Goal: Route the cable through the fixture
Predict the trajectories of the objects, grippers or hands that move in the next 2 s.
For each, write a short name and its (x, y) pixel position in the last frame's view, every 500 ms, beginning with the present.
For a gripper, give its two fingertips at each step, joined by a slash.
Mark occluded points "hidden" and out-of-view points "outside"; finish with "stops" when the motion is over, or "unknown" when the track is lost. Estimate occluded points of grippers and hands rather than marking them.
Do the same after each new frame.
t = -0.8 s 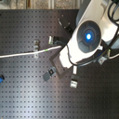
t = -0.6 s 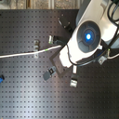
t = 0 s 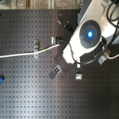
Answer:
white cable: (62, 44) (62, 42) (62, 39) (62, 40) (61, 39)
robot's right gripper: (76, 45)/(76, 45) (73, 42)/(73, 41) (70, 41)/(70, 40) (70, 41)/(71, 40) (69, 40)/(69, 39)

